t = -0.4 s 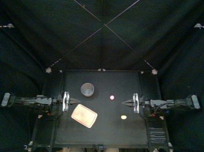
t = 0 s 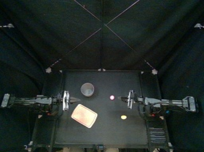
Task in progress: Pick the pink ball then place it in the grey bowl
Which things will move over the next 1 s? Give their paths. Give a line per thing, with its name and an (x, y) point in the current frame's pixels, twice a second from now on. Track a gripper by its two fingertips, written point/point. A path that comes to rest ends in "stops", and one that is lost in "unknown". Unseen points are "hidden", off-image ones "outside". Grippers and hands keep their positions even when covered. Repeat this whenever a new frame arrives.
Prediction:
right gripper: (118, 98)/(118, 97) (115, 97)/(116, 90) (110, 99)/(112, 93)

